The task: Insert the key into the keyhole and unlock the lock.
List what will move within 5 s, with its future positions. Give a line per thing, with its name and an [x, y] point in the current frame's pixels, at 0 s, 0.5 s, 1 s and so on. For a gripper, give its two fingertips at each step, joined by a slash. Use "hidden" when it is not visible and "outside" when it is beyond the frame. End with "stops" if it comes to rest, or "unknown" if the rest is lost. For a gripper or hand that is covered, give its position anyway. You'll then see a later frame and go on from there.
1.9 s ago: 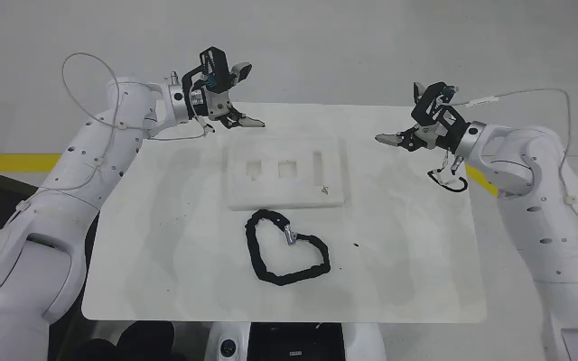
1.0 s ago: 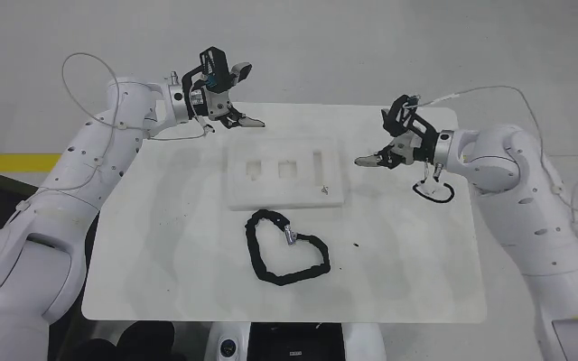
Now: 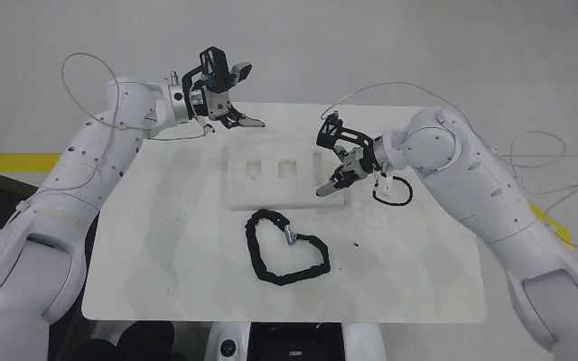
small metal key: hidden hidden hidden hidden hidden [322, 193] [323, 192] [331, 187] [337, 180] [335, 174] [360, 160]
white foam block: [284, 172] [284, 172] [284, 172] [284, 172] [284, 172] [283, 174] [283, 174] [289, 170] [296, 167] stops
robot's right gripper: [316, 196]/[333, 158] [316, 196]/[335, 159] [304, 203]/[342, 173] [312, 199]/[330, 187] [317, 193]/[327, 187] [322, 190]/[325, 189] [323, 190]/[324, 189] [331, 179]/[332, 179] [340, 176]/[341, 176] [336, 170]/[336, 170] [364, 158]/[365, 158]

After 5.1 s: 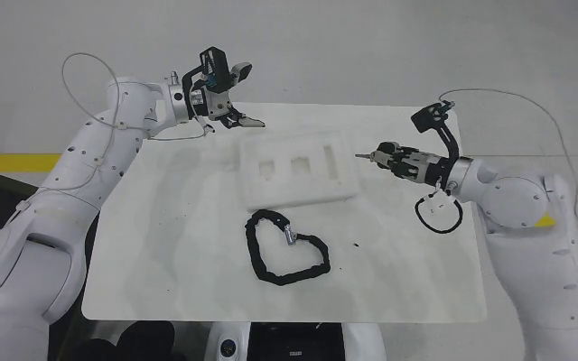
small metal key: [367, 156] [392, 139] stops
robot's left gripper: [250, 68]/[262, 130] [250, 68]/[263, 130] [250, 68]/[263, 130] [272, 101]/[272, 162] [296, 157]/[275, 213] [300, 195]/[265, 241] [301, 206]/[263, 248] [305, 216]/[264, 254] [304, 214]/[268, 250] [300, 216]/[270, 244] [297, 226]/[283, 239]
robot's right gripper: [372, 153]/[372, 153] [401, 138]/[401, 138] stops

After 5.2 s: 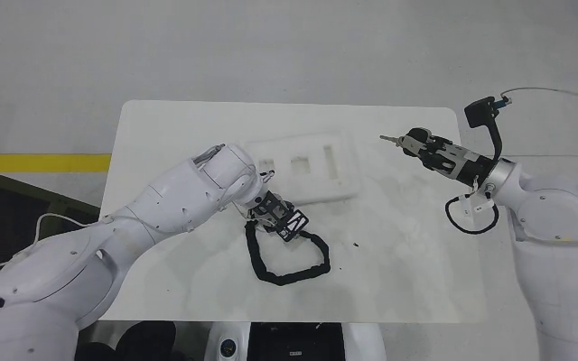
small metal key: [392, 139] [391, 139] [380, 151] [357, 173] [335, 187] [335, 187] [310, 198] [306, 197] stops
black chain lock: [286, 246] [285, 246] [285, 240] [284, 231] stops
robot's left gripper: [294, 228]/[286, 235] [295, 228]/[294, 230] [296, 210]/[295, 212] [295, 193]/[295, 195] [296, 190]/[296, 192] [296, 191]/[296, 192] [297, 195]/[297, 197] stops
robot's right gripper: [401, 138]/[401, 138] [401, 138]/[401, 138] [390, 146]/[391, 145] [356, 185]/[357, 185] [340, 184]/[341, 184] [340, 184]/[341, 184] [315, 195]/[316, 195] [311, 193]/[312, 193] [310, 190]/[311, 190] [312, 190]/[312, 190] [305, 188]/[306, 188]

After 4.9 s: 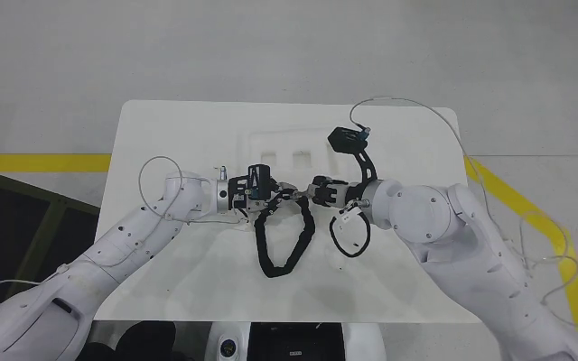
robot's left gripper: [298, 196]/[298, 198] [297, 196]/[298, 198] [297, 196]/[298, 198] [294, 197]/[294, 199] [290, 195]/[290, 197] [299, 198]/[299, 199] [306, 200]/[306, 202] stops
robot's right gripper: [307, 188]/[308, 188] [305, 189]/[306, 189] [303, 191]/[304, 191] [282, 186]/[310, 187] [307, 178]/[339, 181] [319, 189]/[332, 188] [318, 188]/[318, 188] [314, 187]/[314, 187] [320, 183]/[320, 183] [317, 181]/[320, 182] [316, 185]/[316, 185]

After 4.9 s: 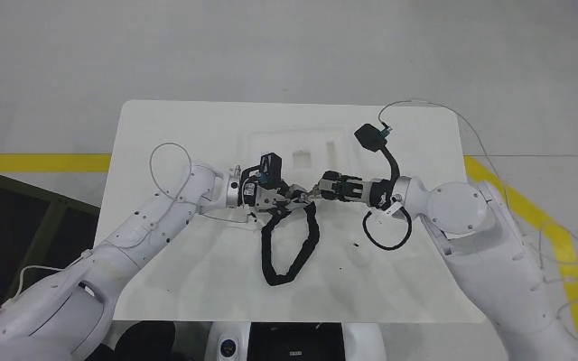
black chain lock: [290, 236] [290, 236] [289, 236] [289, 236] [289, 234] [291, 235] [292, 233] [295, 226] stops
robot's left gripper: [308, 202]/[307, 204] [307, 202]/[307, 204] [304, 200]/[304, 201] [302, 201]/[302, 202] [304, 200]/[304, 202] [307, 200]/[307, 202] [306, 200]/[306, 202] [311, 193]/[311, 195] [312, 191]/[311, 193] [314, 193]/[314, 195] [314, 195]/[314, 197]
robot's right gripper: [317, 183]/[317, 183] [313, 187]/[313, 187] [307, 188]/[307, 188] [305, 189]/[306, 189] [293, 177]/[320, 180] [321, 184]/[347, 174] [333, 186]/[357, 176] [317, 210]/[348, 179] [315, 215]/[344, 180] [315, 225]/[334, 171] [307, 207]/[315, 187]

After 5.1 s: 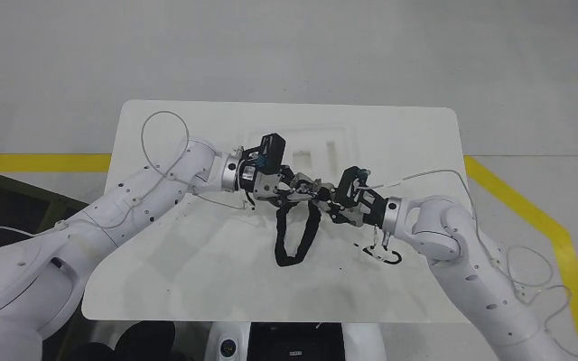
small metal key: [316, 185] [312, 181] [312, 177] [311, 173] [314, 173] [326, 179] [328, 183] [330, 184] [332, 179] [330, 174] [331, 172]
robot's left gripper: [314, 195]/[313, 197] [312, 189]/[311, 198] [311, 182]/[308, 203] [307, 187]/[305, 199] [304, 190]/[304, 195] [307, 194]/[306, 199] [308, 198]/[307, 203] [308, 197]/[307, 203] [307, 194]/[306, 200] stops
robot's right gripper: [309, 199]/[312, 193] [310, 195]/[310, 194] [310, 193]/[311, 192] [312, 192]/[313, 191] [309, 199]/[316, 185] [332, 195]/[354, 152] [340, 157]/[341, 156] [324, 166]/[324, 165] [338, 157]/[339, 156] [351, 161]/[351, 161] [322, 196]/[332, 178]

